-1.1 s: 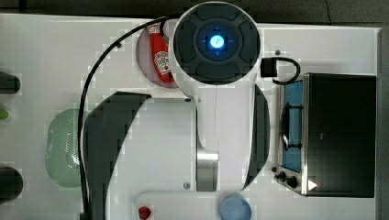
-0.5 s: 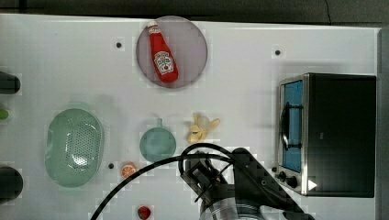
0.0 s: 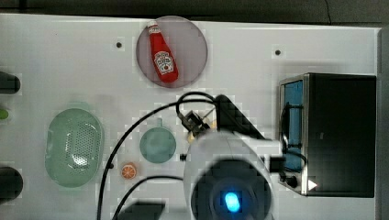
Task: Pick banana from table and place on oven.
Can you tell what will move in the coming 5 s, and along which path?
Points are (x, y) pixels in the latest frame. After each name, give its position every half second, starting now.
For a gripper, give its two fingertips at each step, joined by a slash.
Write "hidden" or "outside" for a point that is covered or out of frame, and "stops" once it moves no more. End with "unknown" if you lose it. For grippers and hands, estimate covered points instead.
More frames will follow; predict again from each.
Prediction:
peeled yellow banana: (202, 128) (202, 128) (202, 128) (202, 128) (199, 130) (198, 131) (198, 131) (210, 129) (224, 126) hidden hidden
gripper: (223, 153)/(197, 124) (214, 149)/(193, 127) (214, 141)/(196, 122) (214, 148)/(198, 129) (206, 143)/(195, 131) (207, 132)/(200, 124) (210, 126)/(202, 116) (229, 124)/(217, 110) (255, 115)/(245, 101) (323, 132)/(313, 119) (354, 149)/(343, 138)

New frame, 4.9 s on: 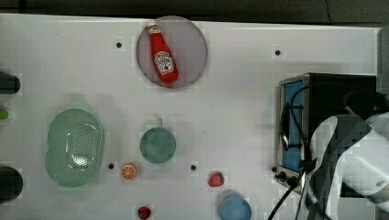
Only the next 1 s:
gripper: (349, 146)/(338, 135) (353, 147)/(339, 135) (368, 146)/(341, 123)

